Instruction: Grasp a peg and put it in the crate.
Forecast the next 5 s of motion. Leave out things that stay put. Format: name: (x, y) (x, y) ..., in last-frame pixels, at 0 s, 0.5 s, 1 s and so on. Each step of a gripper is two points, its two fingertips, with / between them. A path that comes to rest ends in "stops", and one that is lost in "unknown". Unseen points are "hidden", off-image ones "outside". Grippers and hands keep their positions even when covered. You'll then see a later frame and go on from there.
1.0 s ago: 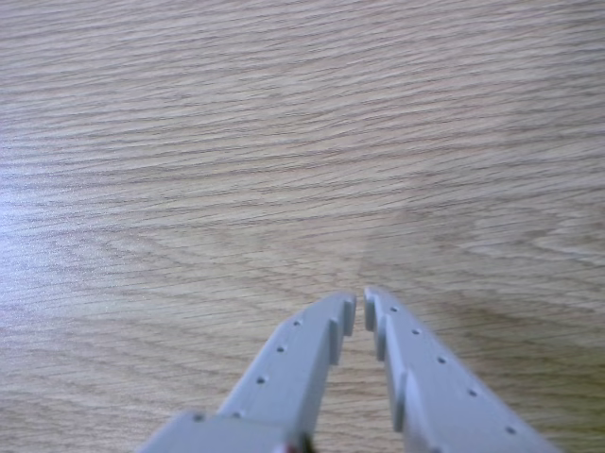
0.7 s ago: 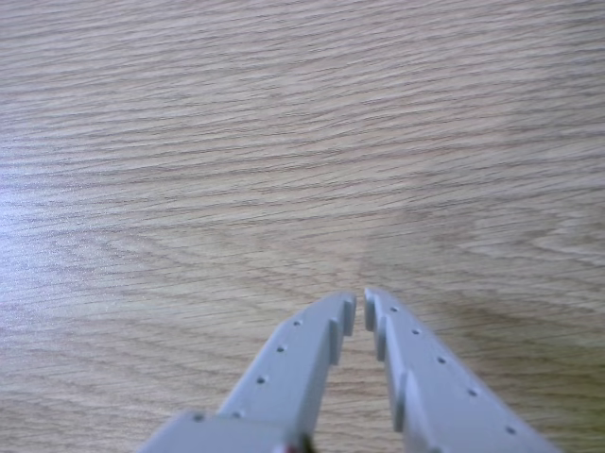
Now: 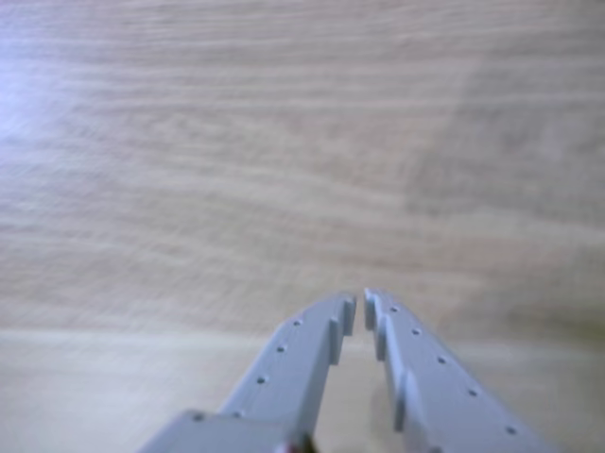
blue clothes peg: hidden (290, 154) (417, 191) (358, 271) (324, 290) (308, 280) (349, 277) (349, 277) (349, 277) (348, 288) (346, 345)
gripper: (354, 296)/(368, 292) (352, 296)/(367, 292) (353, 293)/(367, 290) (257, 288)/(367, 292) (261, 287)/(368, 291) (268, 287)/(369, 292) (325, 291)/(371, 291) (325, 291)/(370, 291) (325, 291)/(369, 291) (326, 291)/(369, 291) (337, 293)/(368, 291)

